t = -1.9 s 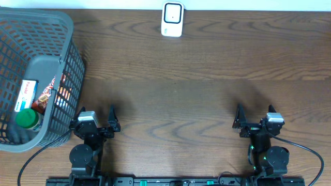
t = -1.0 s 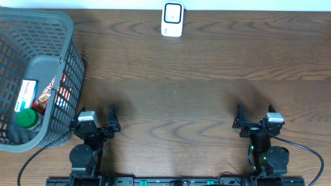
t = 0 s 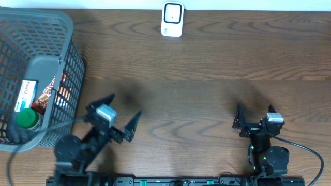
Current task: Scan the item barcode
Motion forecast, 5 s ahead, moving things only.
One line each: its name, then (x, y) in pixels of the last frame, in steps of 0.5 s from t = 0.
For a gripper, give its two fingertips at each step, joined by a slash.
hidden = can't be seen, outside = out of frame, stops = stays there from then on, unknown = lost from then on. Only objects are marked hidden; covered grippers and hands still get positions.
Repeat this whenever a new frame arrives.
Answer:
green-lidded jar: (29, 120) (29, 120) (29, 120) (29, 120) (30, 120) (31, 120) hidden hidden hidden (50, 54) hidden
robot's left gripper: (113, 92)/(139, 109) (123, 75)/(147, 92) (16, 66)/(53, 50) outside/(10, 85) (10, 129)/(26, 105) (16, 129)/(33, 107) (26, 133)/(43, 113) (29, 128)/(40, 115) (9, 114)/(20, 98) (38, 62)/(48, 49) (140, 70)/(153, 59)

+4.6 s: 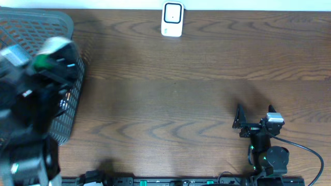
green-lidded jar: (50, 54) hidden hidden hidden (154, 92) stops
robot's left gripper: (61, 57)/(72, 45) (148, 78)/(161, 68) (156, 101)/(163, 86) (154, 104)/(166, 83) (116, 76)/(143, 64) (0, 90)/(22, 59) (35, 108)/(41, 82) (47, 111)/(50, 90) (46, 98)/(47, 93) (42, 98)/(42, 98) (19, 68)/(19, 67)

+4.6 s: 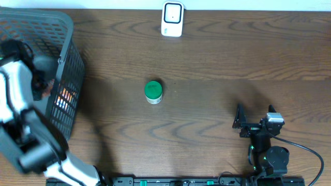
red candy bar: (50, 91) (54, 98) (58, 105) (60, 107) (60, 107) (60, 107) hidden (52, 100) (89, 76) (139, 61) (185, 96)
small orange packet: (65, 98) (65, 96) (66, 94) (66, 93) (66, 93) (66, 93) (67, 91) (68, 90) hidden hidden (68, 90)
robot's left gripper: (34, 92)/(34, 91) (41, 63)/(41, 62) (50, 71)/(64, 47) outside/(3, 72) (33, 113)/(33, 96) (58, 127)/(50, 112) (62, 128)/(53, 115) (50, 119)/(49, 118) outside (161, 57)/(162, 57) (182, 96)/(183, 96)

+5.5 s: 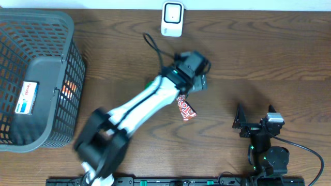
small orange packet: (68, 90) (68, 90) (68, 90) (68, 90) (68, 90) (68, 91) (69, 94) (45, 83) (22, 73) hidden hidden
robot's left gripper: (180, 81)/(201, 78) (42, 54)/(72, 32) (4, 91)/(17, 60) (34, 88)/(50, 67) (53, 95)/(69, 78) (61, 98)/(76, 81) (64, 100)/(76, 87) (63, 104)/(73, 93) (16, 73)/(24, 55) (119, 38)/(136, 28) (181, 68)/(197, 67)

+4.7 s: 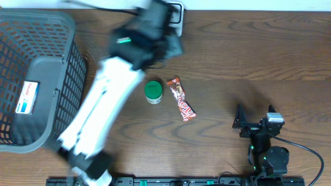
white and blue Panadol box: (27, 98) (27, 98) (27, 98) (27, 98) (27, 98) (27, 98) (27, 98) hidden hidden hidden (16, 107)
robot's left gripper: (163, 49)/(181, 44) (185, 82)/(198, 83) (178, 57)/(204, 60) outside/(20, 43) (4, 105)/(27, 83) (17, 96)/(43, 87) (23, 98)/(47, 95) (4, 116)/(30, 111) (12, 119)/(25, 116) (18, 118)/(24, 117) (26, 113)/(26, 113)

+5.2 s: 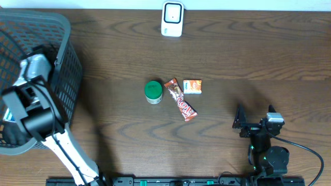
white and blue Panadol box: (16, 107) (19, 105) (19, 105) (21, 106) (22, 106) (22, 106) hidden (23, 106) hidden (25, 103) (28, 89)
robot's left gripper: (35, 103)/(37, 102) (30, 88)/(50, 82) (34, 80)/(35, 79) (26, 95)/(27, 94) (37, 94)/(37, 93) (19, 102)/(20, 102) (11, 128)/(12, 128) (11, 142)/(11, 142) (17, 139)/(18, 139) (19, 125)/(20, 125) (35, 104)/(36, 104)

